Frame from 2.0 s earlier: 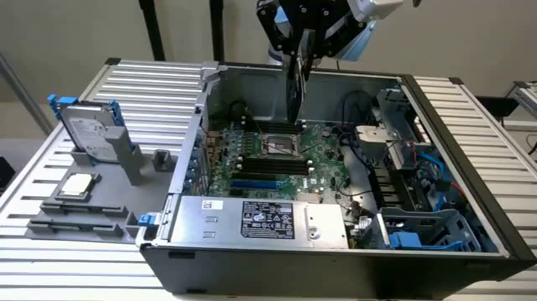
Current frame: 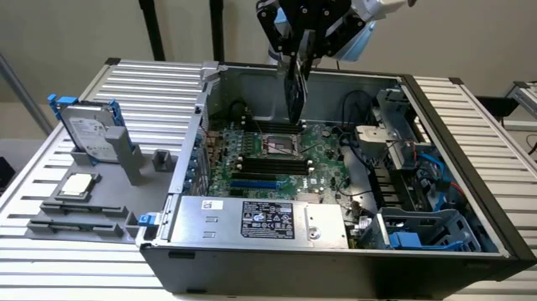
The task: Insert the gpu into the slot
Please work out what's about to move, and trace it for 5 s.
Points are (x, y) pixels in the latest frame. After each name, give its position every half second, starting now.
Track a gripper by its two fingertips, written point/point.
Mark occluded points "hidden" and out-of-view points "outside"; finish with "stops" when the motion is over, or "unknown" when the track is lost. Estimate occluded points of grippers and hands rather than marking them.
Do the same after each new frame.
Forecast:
graphics card with black cooler: (294, 84) (293, 84) (292, 84) (291, 84) (290, 85) (288, 86) (287, 87) (286, 88) (285, 90) stops
gripper: (301, 75)/(289, 74) (300, 75)/(289, 75) (299, 76)/(288, 76) (298, 76)/(288, 77) (297, 77)/(287, 79) (297, 78)/(287, 81) (297, 80)/(288, 82) (297, 81)/(289, 84) (297, 83)/(289, 87) (296, 84)/(290, 89) (296, 87)/(291, 92)

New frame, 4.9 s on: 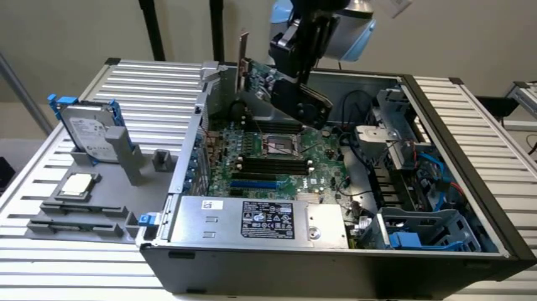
graphics card with black cooler: (284, 93) (283, 96) (282, 99) (282, 102) (281, 105) (280, 108) (280, 111) (276, 115) (273, 120) (270, 127) (268, 133)
gripper: (296, 86)/(290, 91) (296, 89)/(291, 94) (295, 91)/(291, 97) (295, 94)/(292, 100) (294, 97)/(292, 103) (293, 99)/(292, 106) (293, 102)/(293, 108) (289, 105)/(290, 112) (285, 110)/(286, 117) (283, 117)/(284, 124) (282, 124)/(282, 131)

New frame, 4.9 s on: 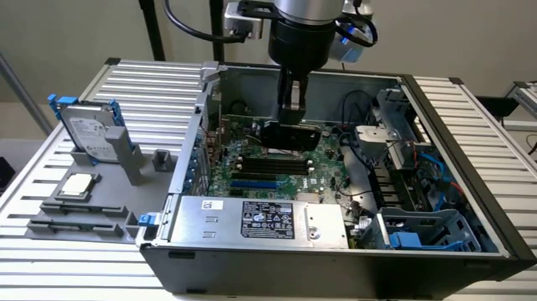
graphics card with black cooler: (268, 132) (266, 138) (264, 143) (261, 147) (258, 150) (256, 154) (253, 157) (253, 161) (252, 164) stops
gripper: (282, 123)/(282, 130) (279, 130)/(279, 137) (276, 136)/(276, 143) (274, 139)/(274, 146) (271, 141)/(271, 149) (269, 144)/(269, 152) (267, 148)/(267, 155) (267, 151)/(267, 159) (266, 155)/(266, 162) stops

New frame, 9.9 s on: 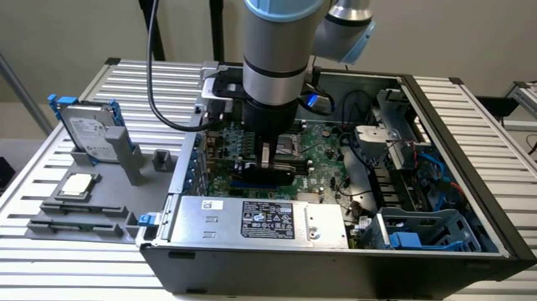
gripper: (262, 163)/(262, 171) (262, 164)/(261, 171) (261, 164)/(261, 171) (260, 164)/(260, 172) (260, 165)/(260, 173) (261, 166)/(261, 174) (261, 167)/(261, 174) (260, 168)/(260, 175) (260, 167)/(260, 175) (260, 160)/(260, 171) (260, 152)/(259, 163)

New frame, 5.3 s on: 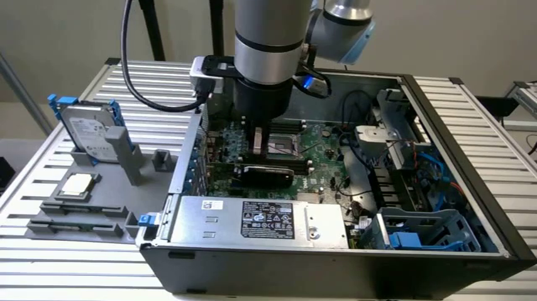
gripper: (255, 152)/(255, 160) (246, 156)/(246, 156) (239, 156)/(239, 157) (232, 157)/(232, 158) (226, 158)/(226, 158) (222, 158)/(222, 159) (219, 157)/(219, 158) (215, 157)/(215, 157) stops

